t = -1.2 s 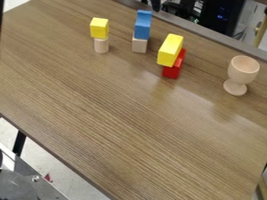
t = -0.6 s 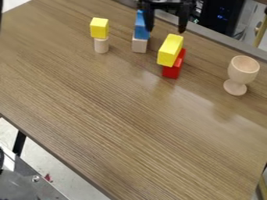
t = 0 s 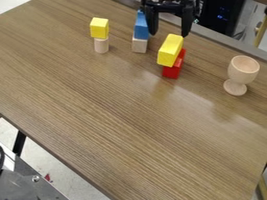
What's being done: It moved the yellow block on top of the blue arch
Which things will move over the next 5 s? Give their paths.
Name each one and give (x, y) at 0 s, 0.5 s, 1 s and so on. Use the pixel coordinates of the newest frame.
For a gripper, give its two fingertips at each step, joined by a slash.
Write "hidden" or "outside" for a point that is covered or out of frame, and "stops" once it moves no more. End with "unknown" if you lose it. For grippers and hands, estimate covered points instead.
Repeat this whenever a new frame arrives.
yellow rectangular block: (170, 50) (170, 50) (170, 50) (170, 41) (169, 26) (167, 13) (160, 7) (146, 5) (143, 7) (144, 8) (144, 9)
black robot gripper: (153, 35)/(184, 37) (152, 44)/(183, 47) (154, 51)/(182, 54) (156, 44)/(180, 47) (155, 30)/(179, 32) (155, 17)/(178, 19) (148, 12)/(170, 13) (135, 11)/(157, 10) (132, 12)/(153, 11) (133, 13)/(154, 12) (134, 14)/(155, 13)

